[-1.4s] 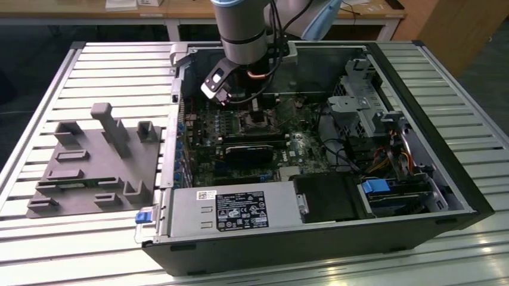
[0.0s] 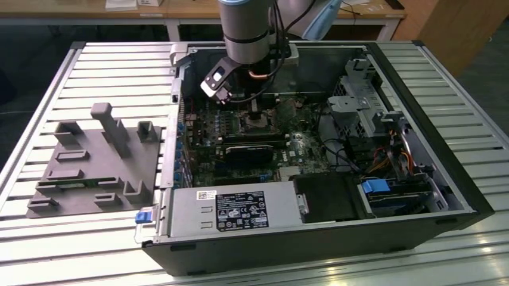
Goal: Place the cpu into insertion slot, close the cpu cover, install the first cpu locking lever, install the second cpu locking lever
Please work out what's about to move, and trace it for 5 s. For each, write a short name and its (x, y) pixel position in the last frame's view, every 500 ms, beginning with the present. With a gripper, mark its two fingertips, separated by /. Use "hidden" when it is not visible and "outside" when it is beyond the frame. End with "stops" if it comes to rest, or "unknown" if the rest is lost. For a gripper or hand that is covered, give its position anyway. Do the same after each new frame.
gripper: (257, 122)/(257, 122) (255, 122)/(255, 122) (256, 122)/(256, 122) (258, 122)/(258, 122) (258, 118)/(258, 118) (259, 114)/(259, 114) (259, 111)/(259, 110) stops

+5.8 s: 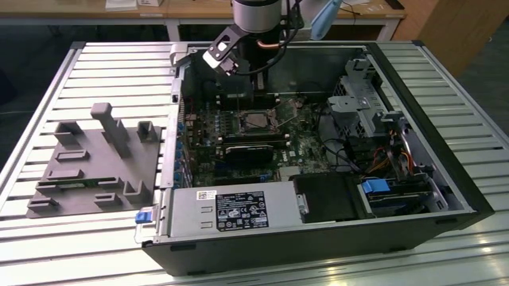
gripper: (260, 106)/(260, 105) (265, 105)/(265, 105) (274, 105)/(274, 105) (282, 104)/(282, 104) (291, 104)/(291, 104) (299, 103)/(299, 103) (303, 103)/(303, 103) (304, 106)/(304, 105) (304, 108)/(304, 108) stops

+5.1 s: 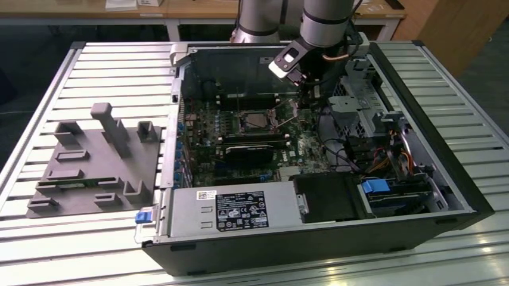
metal CPU locking lever: (285, 117) (285, 116) (285, 116) (284, 115) (283, 114) (281, 113) (278, 112) (275, 112) (273, 111) stops
gripper: (303, 111)/(303, 111) (302, 111)/(302, 111) (298, 112)/(298, 111) (296, 112)/(296, 111) (296, 112)/(296, 111) (292, 112)/(292, 112) (287, 112)/(287, 112) (281, 113)/(281, 112) (276, 113)/(276, 113) (273, 113)/(273, 113) (272, 113)/(272, 113)

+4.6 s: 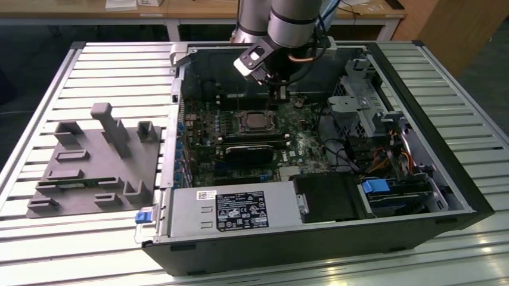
gripper: (272, 113)/(272, 113) (271, 113)/(271, 113) (270, 114)/(270, 113) (267, 115)/(267, 114) (264, 116)/(264, 116) (262, 117)/(262, 117) stops

